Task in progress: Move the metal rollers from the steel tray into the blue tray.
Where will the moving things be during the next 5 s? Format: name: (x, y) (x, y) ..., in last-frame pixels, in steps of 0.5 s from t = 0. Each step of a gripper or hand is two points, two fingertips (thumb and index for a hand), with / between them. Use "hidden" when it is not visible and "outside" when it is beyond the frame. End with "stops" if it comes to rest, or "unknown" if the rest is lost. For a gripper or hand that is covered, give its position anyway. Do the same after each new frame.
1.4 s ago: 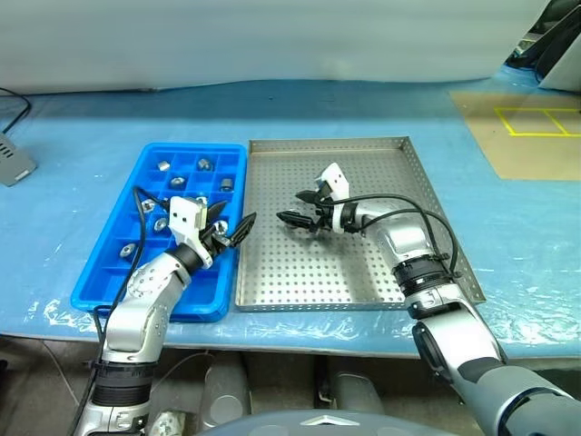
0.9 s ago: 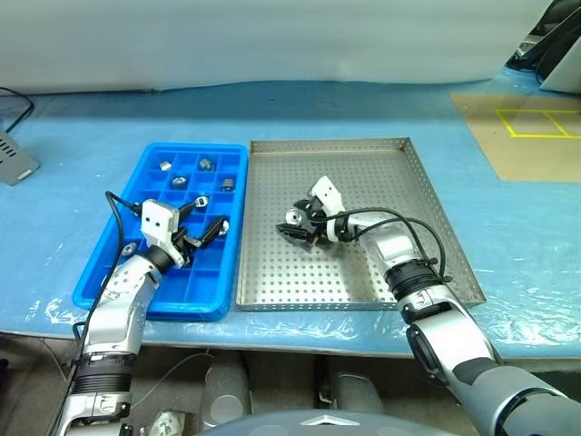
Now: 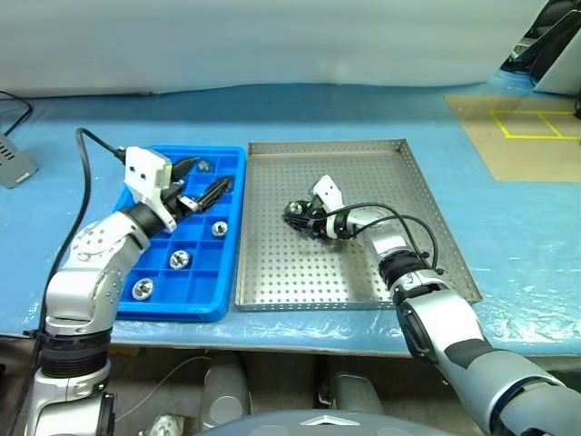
metal roller: (294, 209) (238, 207) (211, 245) (212, 266) (218, 274) (198, 285) (187, 290) stops
metal roller: hidden (124, 251) hidden (149, 237) hidden hidden (104, 264) (109, 261) stops
left gripper: (200, 158)/(229, 178) (157, 167)/(188, 189) (129, 193)/(169, 216) (137, 198)/(176, 219) (164, 182)/(196, 207) (231, 175)/(255, 199) (255, 174)/(275, 199) (264, 171)/(285, 196) (266, 173)/(288, 197) (261, 179)/(283, 204) (257, 179)/(280, 204)
right gripper: (290, 203)/(282, 216) (233, 198)/(226, 220) (204, 238)/(200, 261) (209, 248)/(204, 273) (233, 209)/(226, 232) (324, 190)/(306, 204) (355, 186)/(332, 195) (346, 180)/(323, 190) (340, 177)/(318, 187) (334, 179)/(313, 189) (326, 183)/(305, 194)

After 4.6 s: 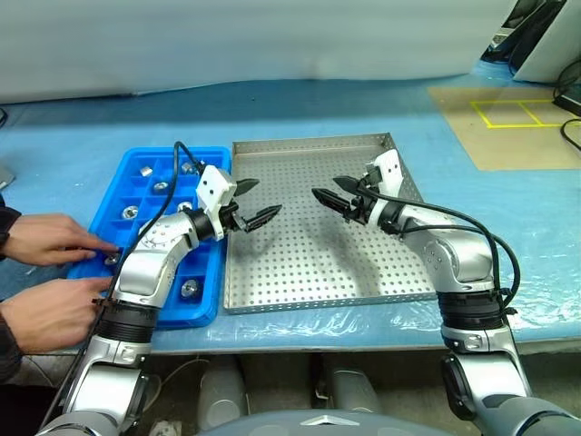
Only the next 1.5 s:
right gripper: (332, 179)/(311, 189) (324, 183)/(303, 195) stops
hand on the left: (94, 254)/(118, 249) (102, 262)/(118, 252) (96, 268)/(113, 259) (18, 290)/(64, 272)

